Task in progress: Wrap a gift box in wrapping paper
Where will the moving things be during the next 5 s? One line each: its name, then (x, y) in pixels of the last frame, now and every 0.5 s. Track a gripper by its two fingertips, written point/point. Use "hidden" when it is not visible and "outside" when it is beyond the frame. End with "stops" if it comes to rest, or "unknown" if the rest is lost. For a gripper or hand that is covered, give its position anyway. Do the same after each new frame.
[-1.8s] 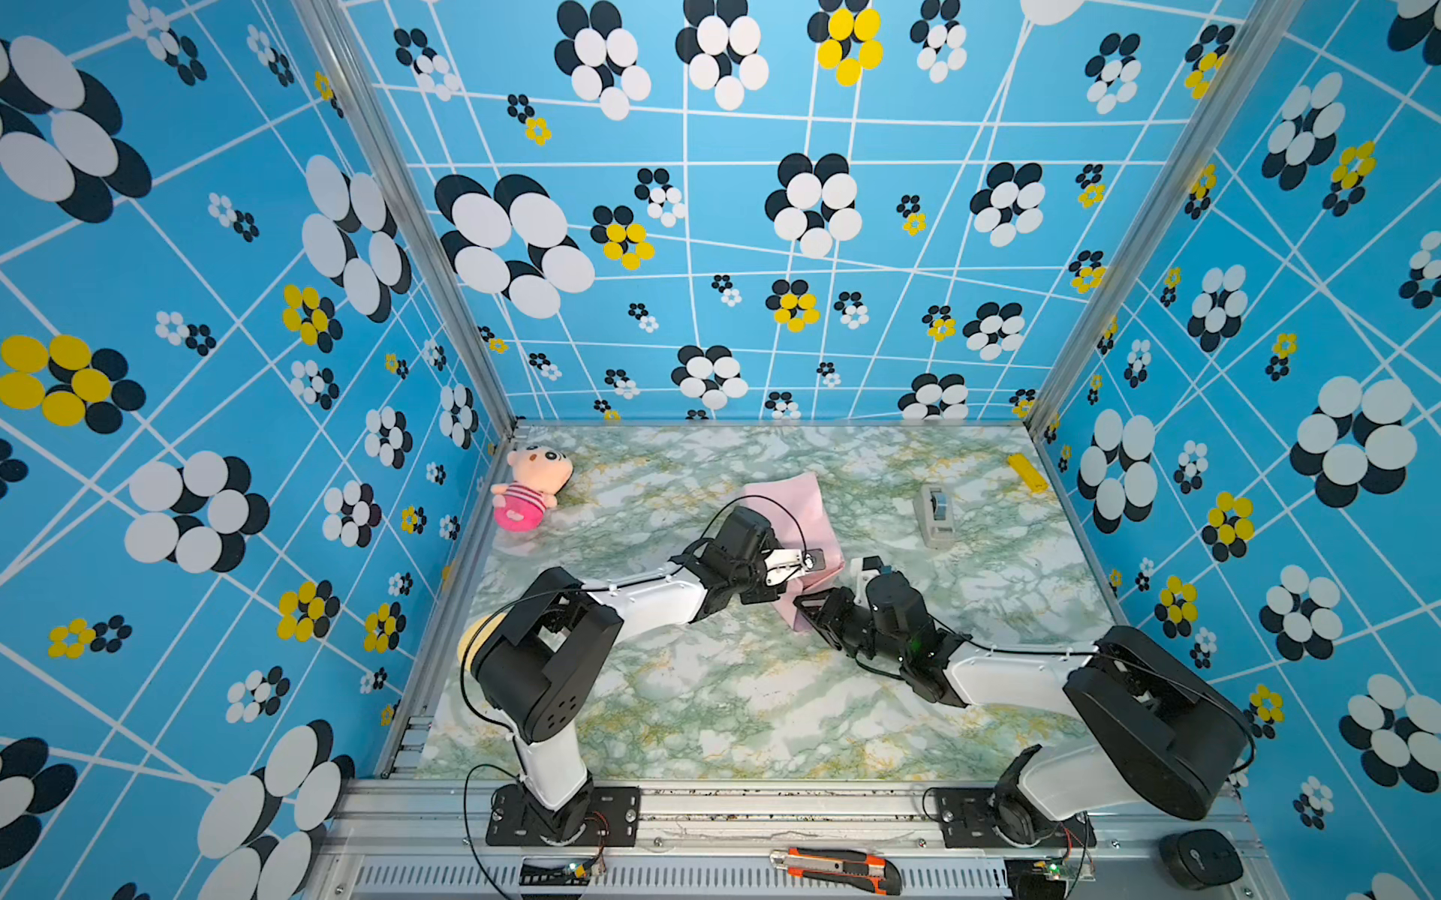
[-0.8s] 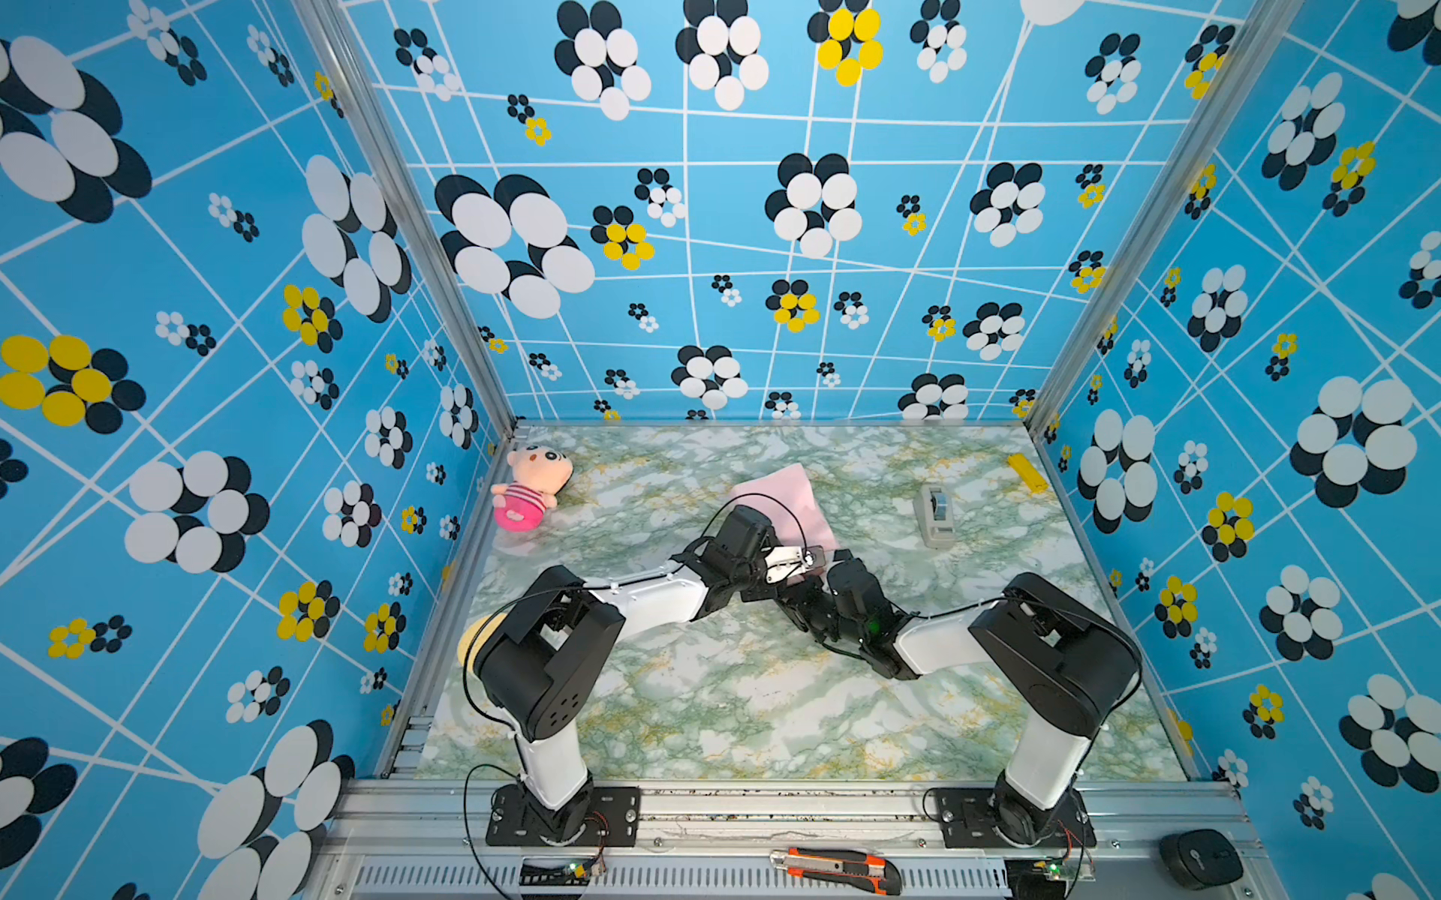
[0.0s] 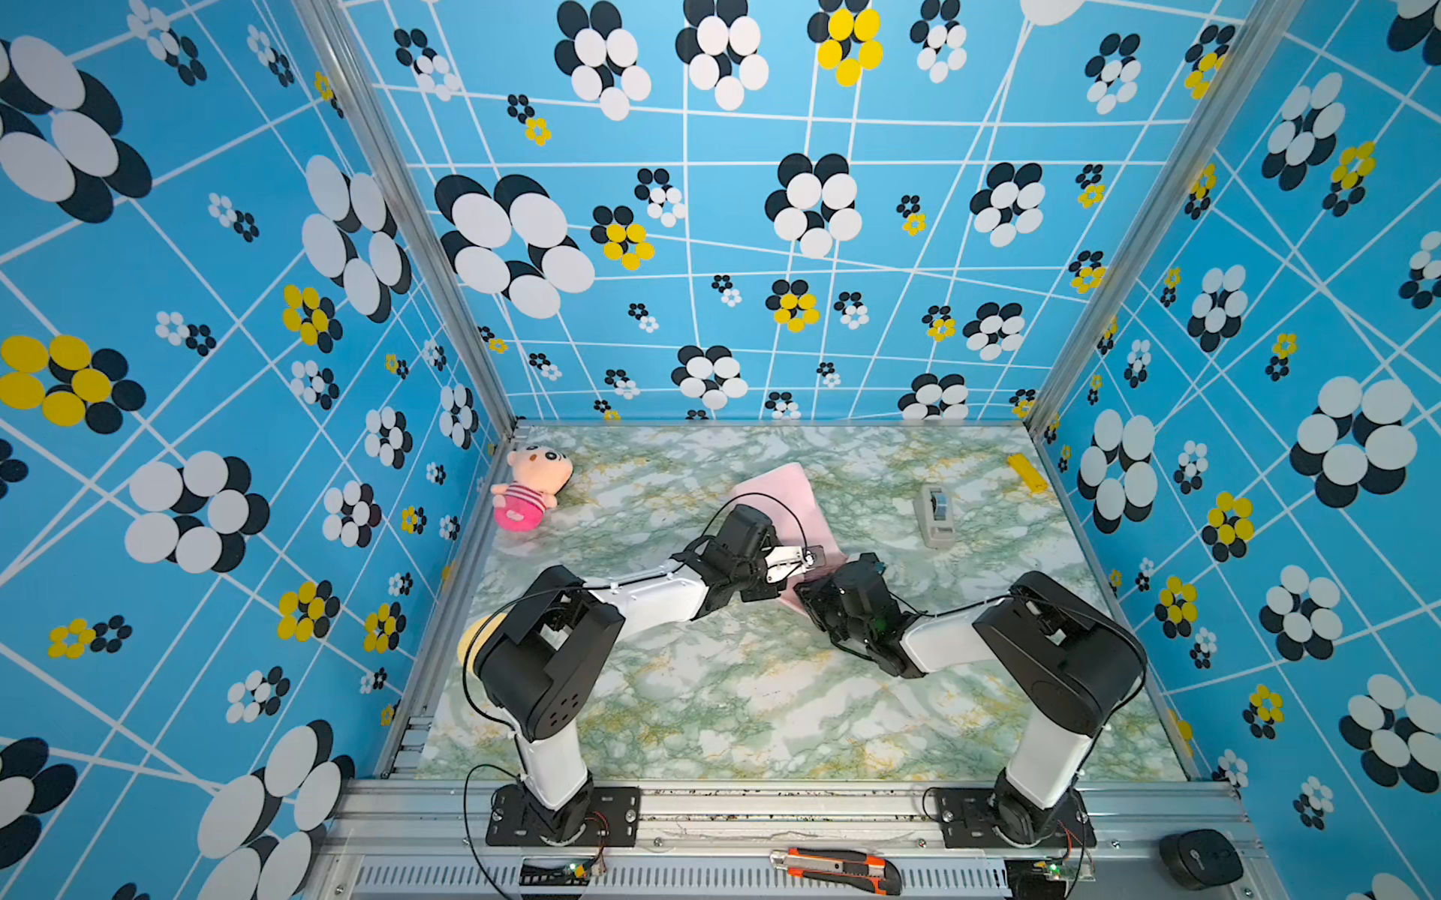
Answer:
robot's right gripper: (797, 587)/(802, 594) (810, 576)/(817, 586) (810, 601)/(817, 609) (780, 590)/(782, 592) (793, 593)/(795, 597) (776, 590)/(778, 594) (773, 588)/(774, 589) (793, 595)/(794, 596) (805, 592)/(806, 593) (789, 598)/(789, 598) (823, 572)/(831, 582)

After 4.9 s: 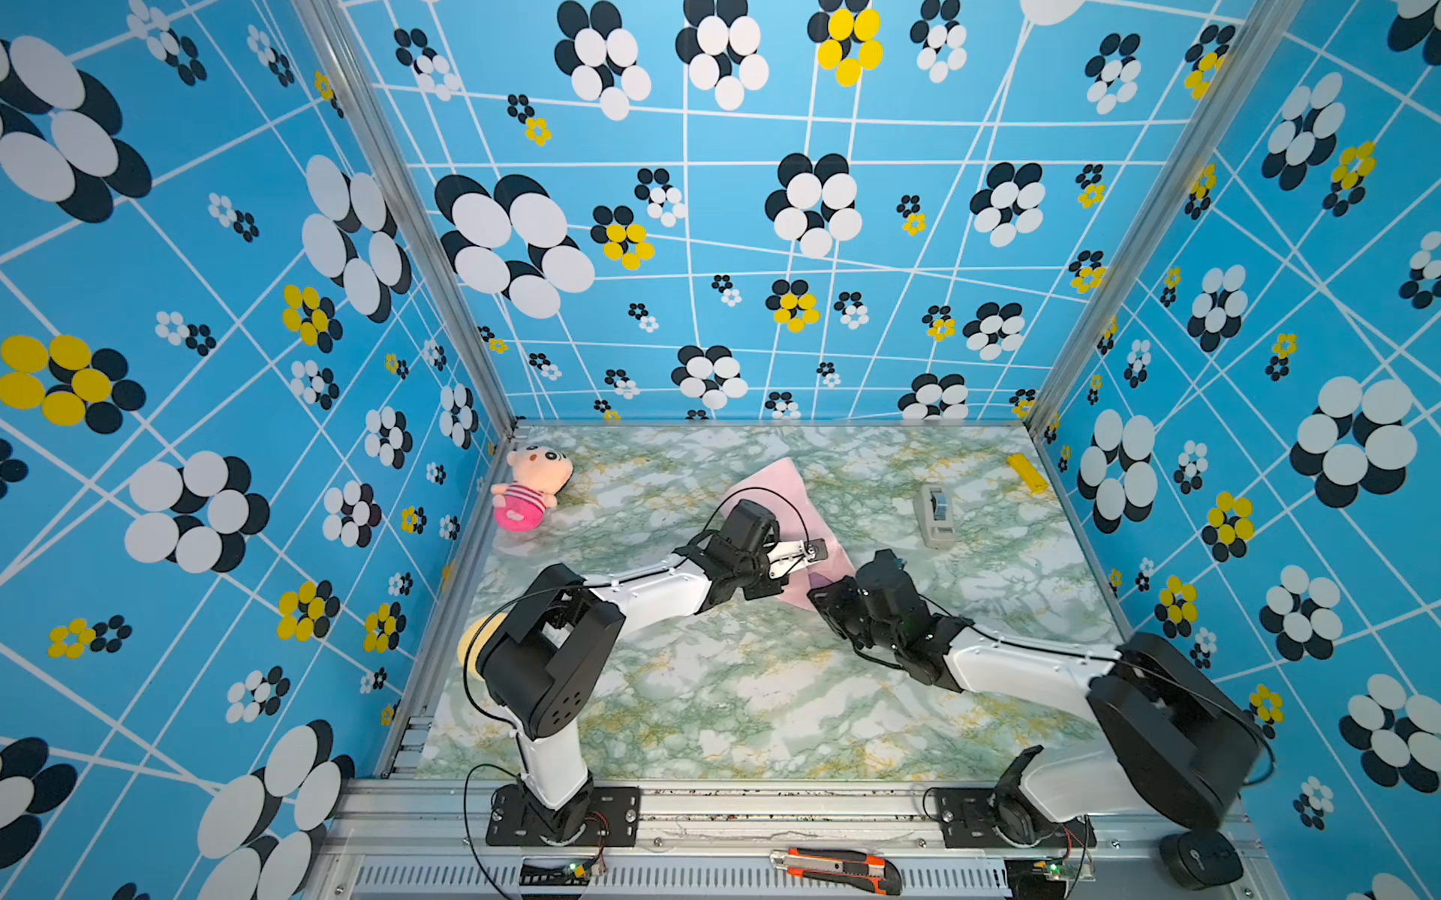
robot's right gripper: (810, 594)/(816, 601) (871, 559)/(893, 579) (834, 549)/(857, 564) (821, 567)/(839, 578) (825, 570)/(847, 576) (827, 580)/(835, 580) (816, 578)/(818, 578) (803, 572)/(813, 574) (813, 579)/(829, 584) (815, 579)/(821, 582) (805, 572)/(809, 575)

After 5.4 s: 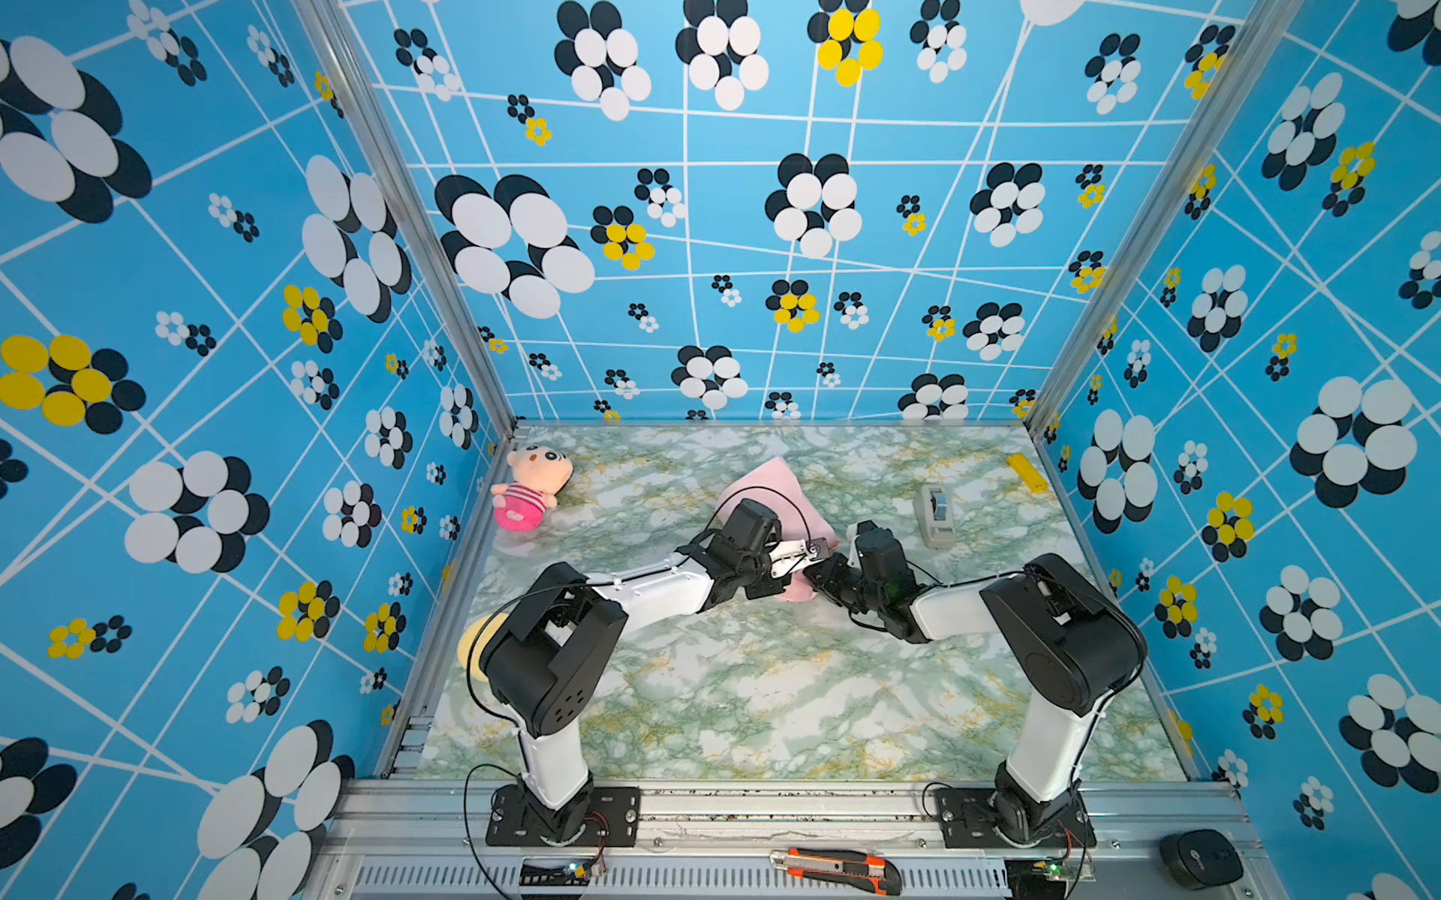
robot's right gripper: (805, 570)/(810, 574) (820, 568)/(829, 576) (824, 588)/(836, 606) (810, 591)/(815, 601) (823, 589)/(823, 589) (818, 566)/(818, 567) (815, 565)/(816, 566) (810, 564)/(811, 565) (809, 567)/(810, 568) (827, 551)/(833, 566) (875, 530)/(894, 527)

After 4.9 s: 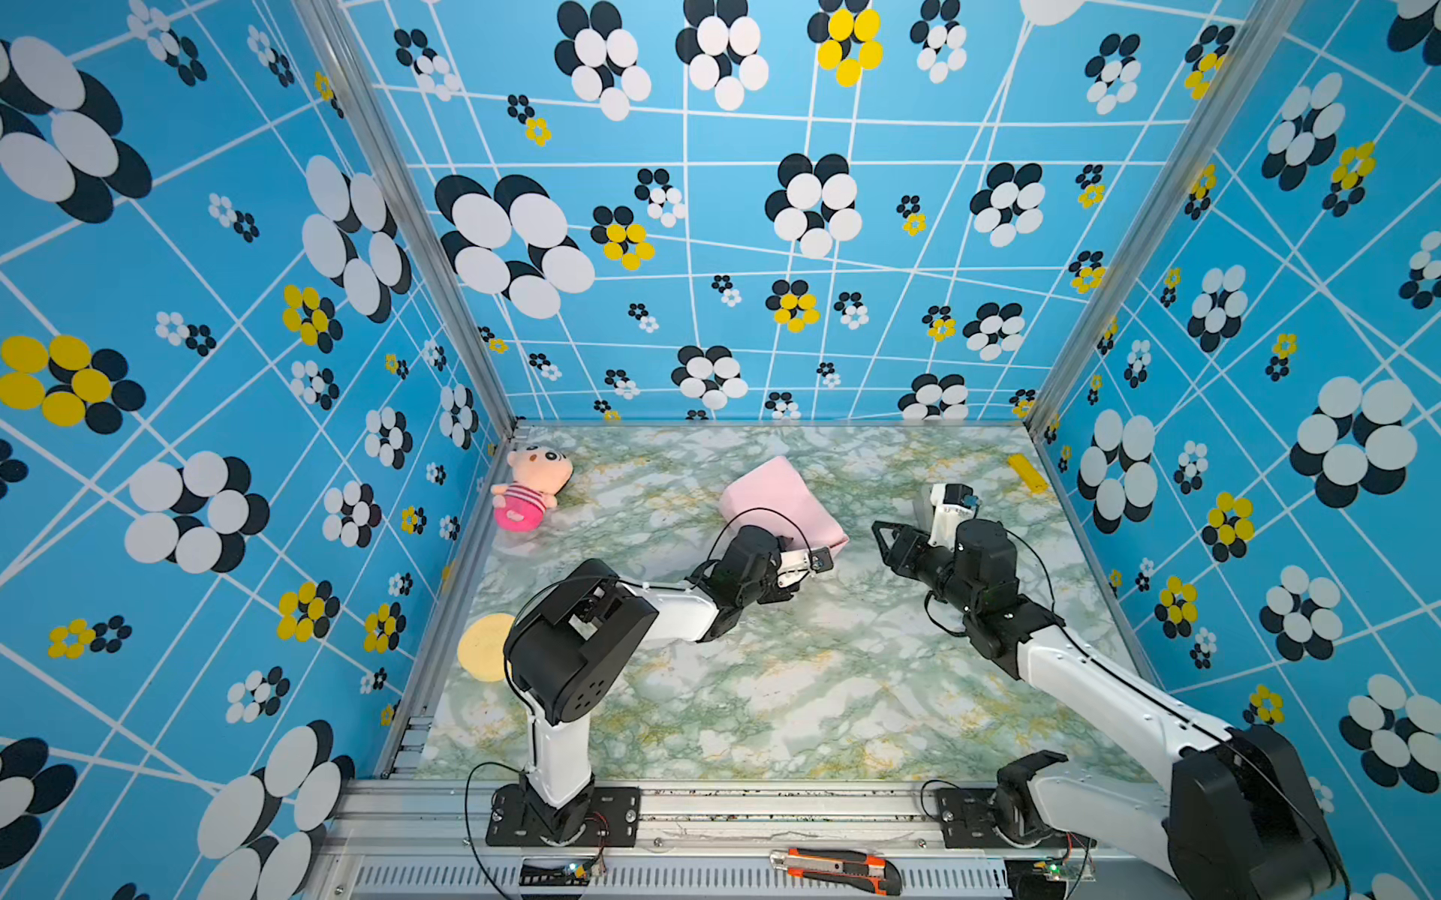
robot's right gripper: (874, 525)/(892, 531) (853, 572)/(870, 541) (847, 502)/(866, 472) (843, 517)/(866, 517) (829, 533)/(854, 540) (819, 538)/(839, 543) (812, 556)/(827, 561) (814, 567)/(823, 571) (814, 563)/(822, 568) (830, 565)/(847, 575) (818, 583)/(828, 590)

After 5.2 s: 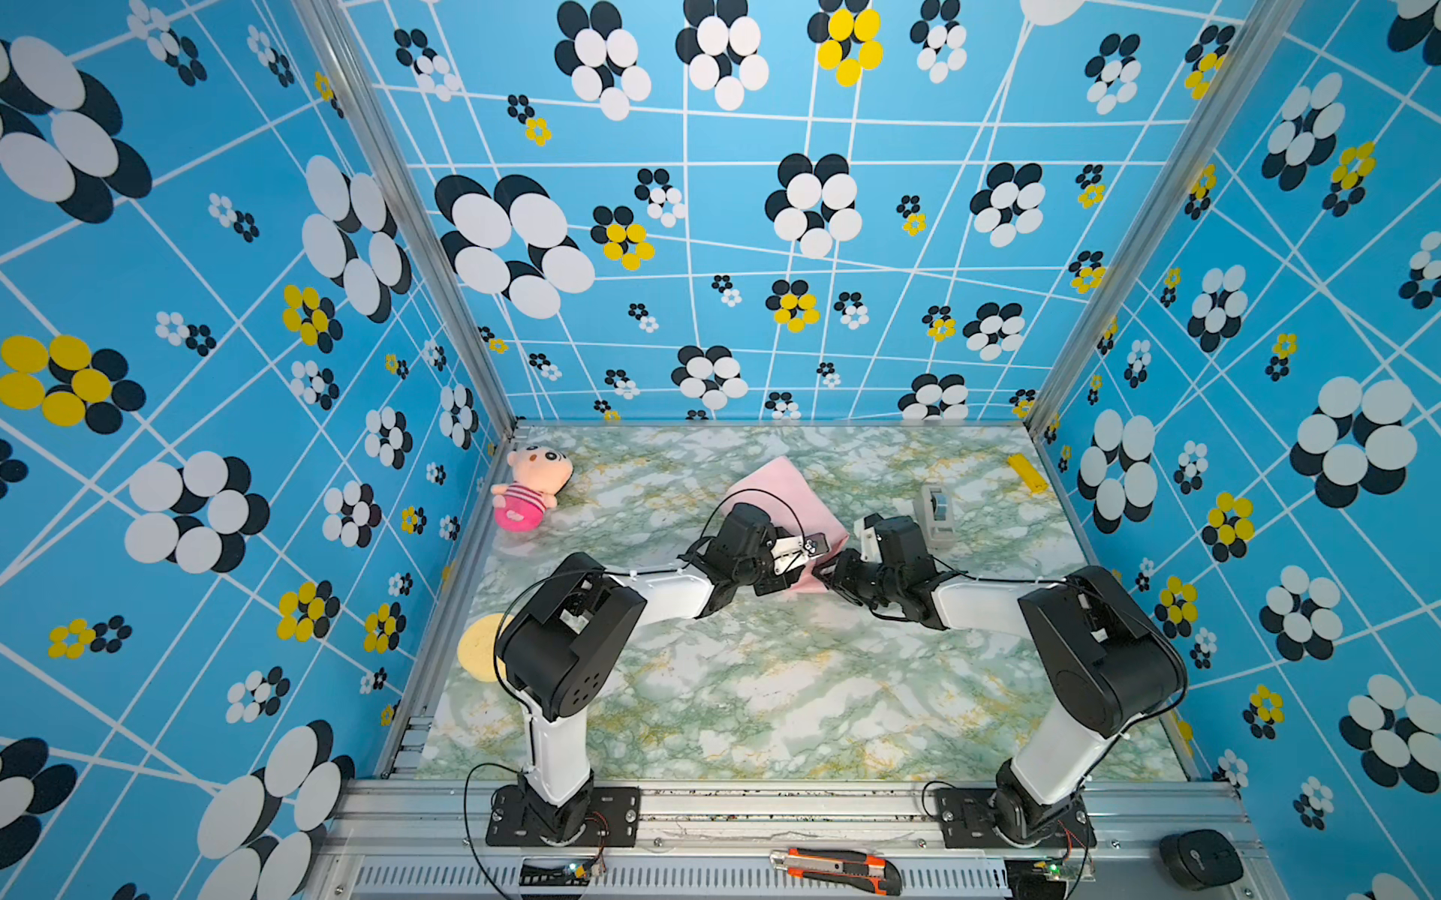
robot's left gripper: (794, 541)/(802, 567) (794, 541)/(802, 567) (795, 541)/(802, 567) (794, 541)/(802, 567) (794, 541)/(802, 566) (794, 541)/(802, 566) (794, 541)/(802, 566) (798, 543)/(807, 573) (796, 536)/(807, 575) (781, 540)/(799, 591) (734, 449)/(769, 474)

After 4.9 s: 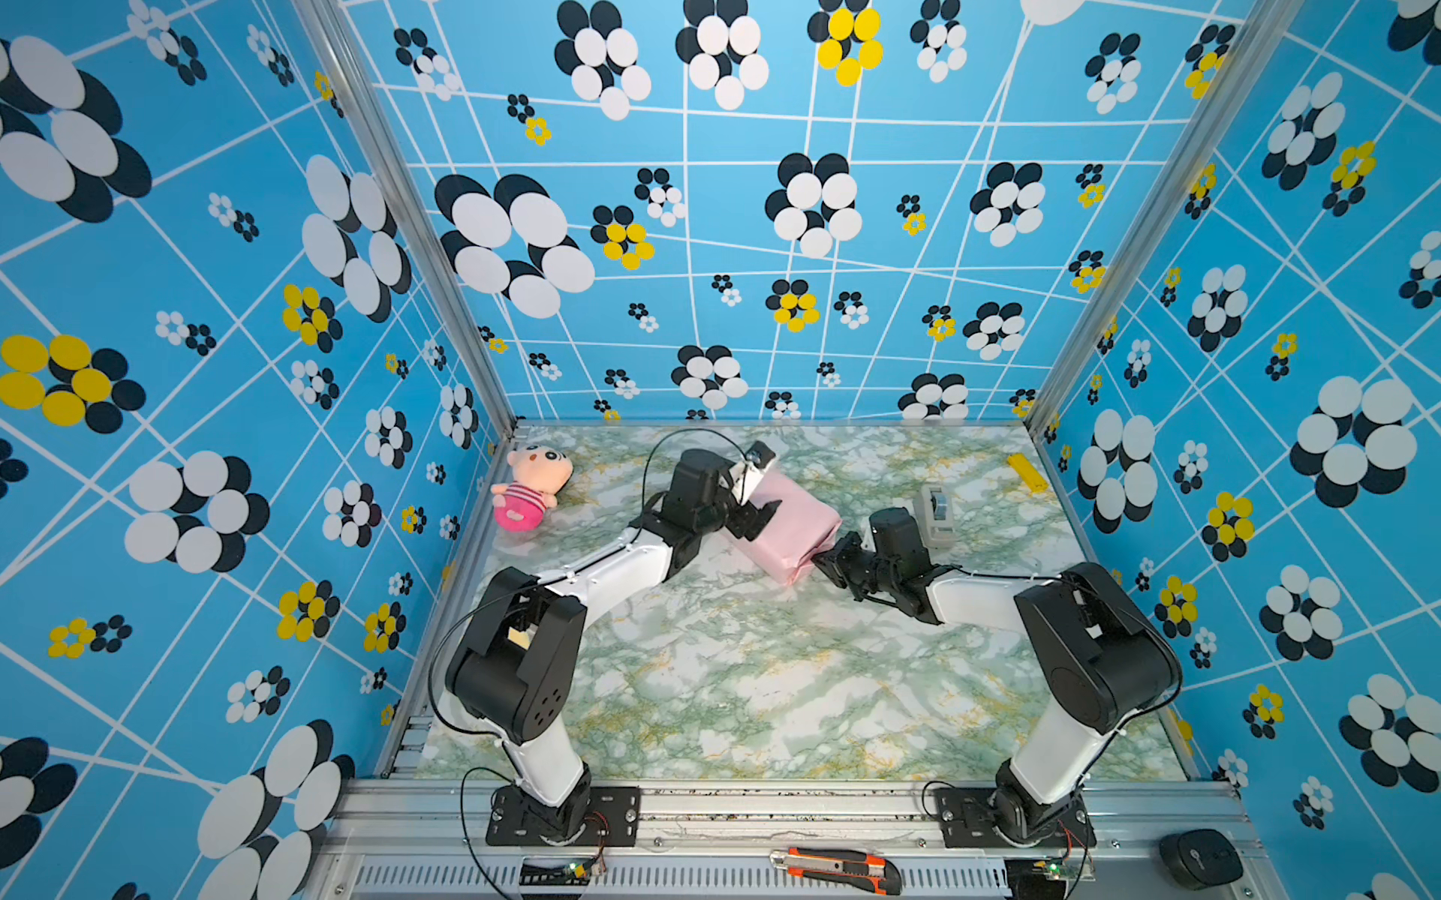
robot's left gripper: (746, 471)/(778, 503) (736, 468)/(767, 480) (726, 477)/(764, 481) (736, 484)/(767, 485) (746, 496)/(770, 493) (753, 514)/(772, 511) (762, 525)/(786, 525) (732, 468)/(769, 495) (796, 543)/(806, 599) (815, 540)/(824, 592) (818, 552)/(826, 590)

